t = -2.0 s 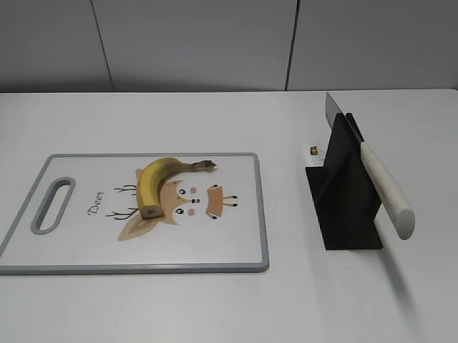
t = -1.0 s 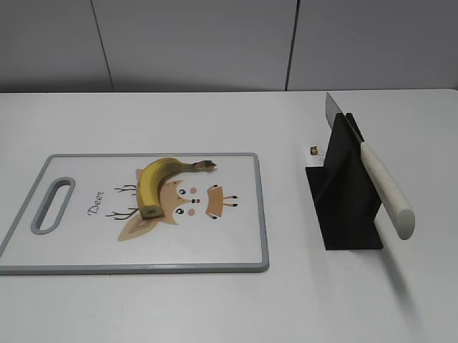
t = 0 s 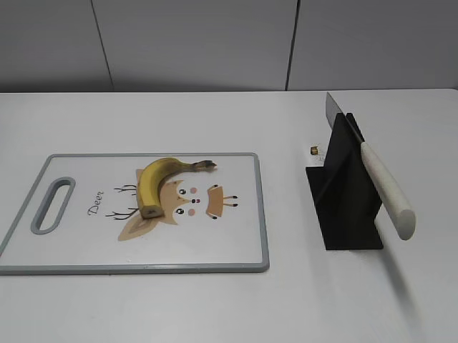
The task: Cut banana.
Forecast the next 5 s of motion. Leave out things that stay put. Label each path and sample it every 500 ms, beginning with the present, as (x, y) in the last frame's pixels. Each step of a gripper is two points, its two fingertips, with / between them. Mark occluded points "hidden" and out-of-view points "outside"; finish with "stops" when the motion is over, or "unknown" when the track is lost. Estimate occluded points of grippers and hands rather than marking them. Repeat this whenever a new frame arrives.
white-handled knife: (367, 161) (367, 161) (367, 161) (367, 161) (367, 160) (366, 159) (366, 159) (367, 159) (370, 156) (380, 145) (390, 131)
robot's right gripper: outside outside outside (406, 197)/outside (382, 208)/(430, 202) (368, 212)/(413, 207) (366, 218)/(401, 214) (375, 219)/(390, 218) (378, 214)/(392, 213) (385, 193)/(400, 193) (395, 173)/(411, 172)

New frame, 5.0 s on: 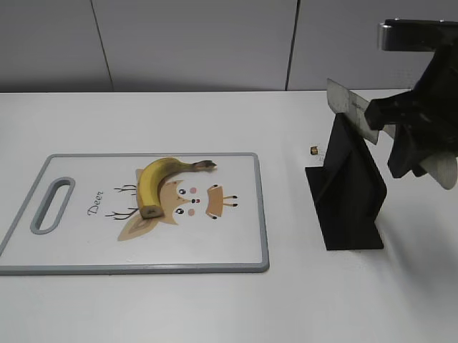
white-handled knife: (390, 131) (400, 94) (390, 47) (359, 13) (297, 11) (236, 41) (185, 87) (176, 102) (171, 98) (171, 98) (172, 107)
robot's left gripper: outside outside outside outside outside outside/(4, 32) (68, 36)/(79, 81) (84, 72)/(90, 112) (85, 88)/(90, 126) (82, 109)/(83, 113) (89, 118)/(89, 121)
robot's right gripper: (395, 173)/(411, 172) (404, 128)/(420, 128) (410, 73)/(426, 72) (390, 40)/(402, 34) (345, 39)/(351, 30) (288, 61)/(290, 53) (251, 99)/(251, 91) (241, 115)/(240, 107) (234, 112)/(234, 104) (235, 112)/(234, 103) (238, 119)/(239, 111)

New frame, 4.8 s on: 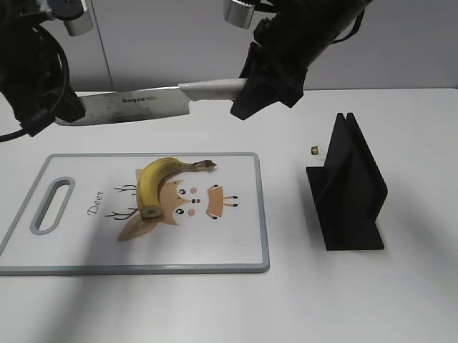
white-handled knife: (170, 98) (174, 122) (177, 146) (181, 167) (184, 178) (186, 188) (188, 192) (187, 190) (183, 178) (182, 170) (186, 171)
banana slice: (151, 210) (151, 210) (151, 210) (151, 210) (151, 210) (150, 209) (150, 209) (149, 208) (146, 197) (145, 189) (147, 191)
robot's left gripper: (83, 108)/(84, 111) (95, 135)/(95, 138) (110, 184)/(110, 187) (111, 181)/(112, 184) (113, 189)/(114, 191) (116, 195)/(117, 198) (121, 210)/(121, 212) (120, 204)/(121, 206) (113, 184)/(113, 186) (111, 179)/(112, 183) (112, 160)/(120, 185)
robot's right gripper: (235, 113)/(236, 105) (239, 143)/(242, 135) (246, 175)/(248, 167) (245, 176)/(247, 166) (244, 183)/(247, 174) (244, 194)/(247, 184) (244, 206)/(247, 196) (244, 204)/(247, 194) (244, 185)/(247, 174) (246, 181)/(247, 171) (239, 180)/(239, 173)

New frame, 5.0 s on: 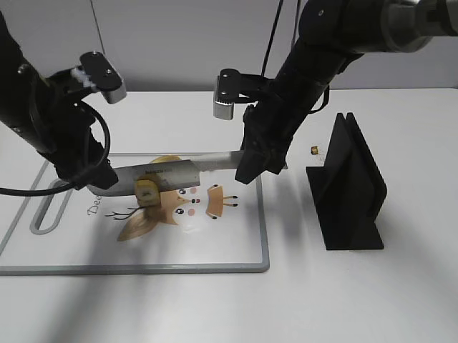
white-handled knife: (186, 171) (173, 134) (184, 90) (224, 71) (279, 78) (343, 80) (406, 93) (411, 110) (390, 126) (388, 133) (381, 164)
banana slice: (147, 191) (129, 151) (131, 104) (159, 82) (208, 79) (276, 63) (344, 65) (357, 83) (345, 104) (346, 111) (349, 115)
robot's left gripper: (112, 160)/(120, 185) (69, 94)/(87, 129) outside outside outside outside stops
robot's right gripper: (239, 180)/(239, 173) (232, 157)/(231, 150) (241, 106)/(244, 99) (277, 88)/(282, 81) (310, 109)/(318, 103) (361, 116)/(375, 114) (430, 140)/(447, 141) (426, 145)/(443, 146) (396, 162)/(411, 163) (393, 168)/(409, 168) (390, 198)/(405, 199)

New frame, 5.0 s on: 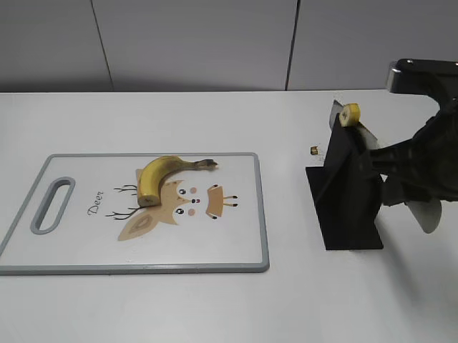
white-handled knife: (381, 164) (376, 167) (371, 169) stops
robot's right gripper: (390, 198)/(405, 199) (376, 210)/(391, 212) (359, 213)/(405, 217) (370, 184)/(423, 186) (440, 165)/outside outside outside outside stops

